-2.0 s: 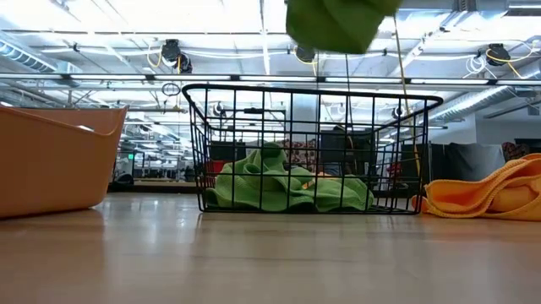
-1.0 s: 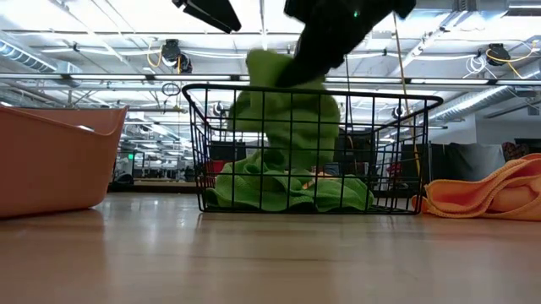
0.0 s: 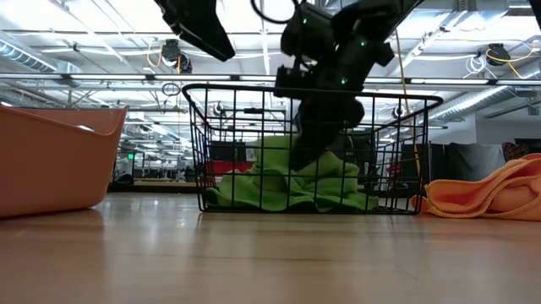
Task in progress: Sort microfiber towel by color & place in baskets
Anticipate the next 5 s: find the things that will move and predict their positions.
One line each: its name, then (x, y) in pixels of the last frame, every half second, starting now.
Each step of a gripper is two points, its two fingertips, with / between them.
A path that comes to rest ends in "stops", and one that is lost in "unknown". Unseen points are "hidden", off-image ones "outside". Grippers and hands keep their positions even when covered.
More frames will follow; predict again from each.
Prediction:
robot's left gripper: (227, 59)/(233, 56) (229, 58)/(235, 53) (230, 57)/(236, 52) (230, 57)/(236, 52) (238, 48)/(245, 42) (247, 44)/(250, 33) (250, 49)/(251, 39) stops
robot's right gripper: (288, 168)/(288, 168) (289, 181)/(288, 180) (298, 135)/(296, 139) (315, 113)/(313, 115) (377, 71)/(376, 73) (440, 63)/(439, 65) (485, 102)/(472, 106) (517, 154)/(491, 151) outside/(497, 171) outside/(513, 195) (539, 215)/(537, 214)

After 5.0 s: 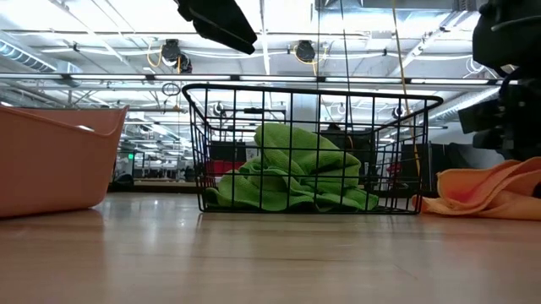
orange microfiber towel: (495, 192) (492, 175) (485, 122) (479, 69) (465, 26) (424, 19) (384, 12) (356, 7) (347, 6) (339, 5) (317, 11)
robot's left gripper: (253, 52)/(254, 42) (253, 51)/(255, 41) (263, 47)/(265, 34) (287, 50)/(291, 34) (296, 30)/(301, 9) (309, 2)/outside outside outside outside outside outside
robot's right gripper: (539, 215)/(537, 214) (525, 184)/(525, 183) (516, 134)/(516, 134) (495, 59)/(495, 59) (467, 6)/(467, 6) outside outside outside outside outside outside

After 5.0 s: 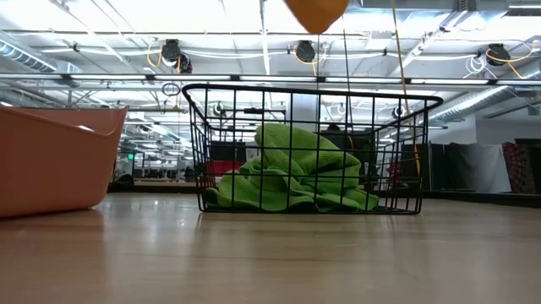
orange microfiber towel: (317, 11) (265, 14) (198, 47) (107, 38) (27, 33) (21, 38) (22, 71) (22, 94) (17, 108) (12, 121) (10, 128)

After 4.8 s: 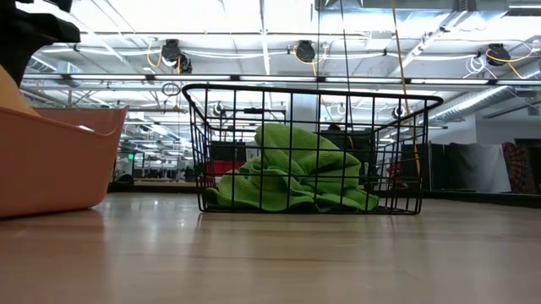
robot's left gripper: (1, 108)/outside outside outside outside outside outside (128, 56)/(124, 54) (231, 55)/(232, 55) (248, 109)/(249, 109) (257, 142)/(263, 141) (266, 161)/(272, 158)
robot's right gripper: outside outside outside outside outside outside outside (338, 11)/(333, 16) (345, 11)/(341, 18) (346, 12)/(341, 18) (350, 11)/(345, 17)

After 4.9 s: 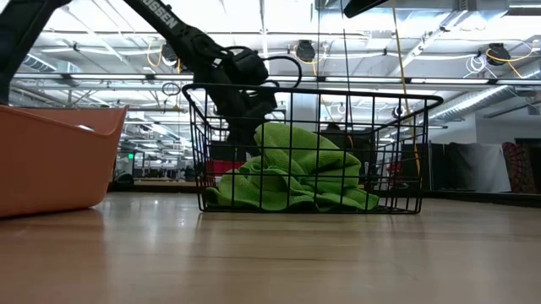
orange microfiber towel: hidden hidden hidden hidden (285, 139) (292, 65) (294, 30) (290, 20) (279, 16) (270, 19) (282, 24)
robot's left gripper: (265, 161)/(271, 159) (268, 169)/(275, 164) (267, 186)/(275, 181) (274, 180)/(274, 180) (285, 109)/(285, 109) (282, 13)/(282, 13) outside outside outside outside outside
robot's right gripper: (350, 11)/(345, 18) (350, 10)/(344, 17) (350, 11)/(345, 17) (351, 11)/(345, 18) (350, 14)/(346, 20) (337, 41)/(340, 37) outside outside outside outside outside

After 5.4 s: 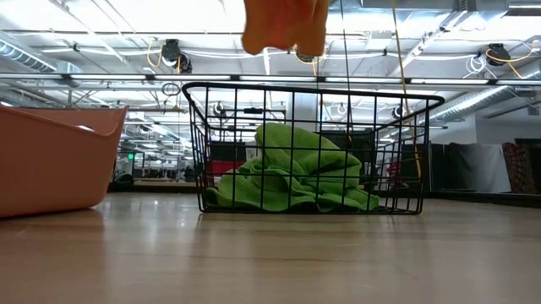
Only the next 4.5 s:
orange microfiber towel: (285, 24) (291, 24) (284, 19) (237, 9) (180, 9) (97, 17) (32, 52) (24, 85) (15, 114) (15, 103)

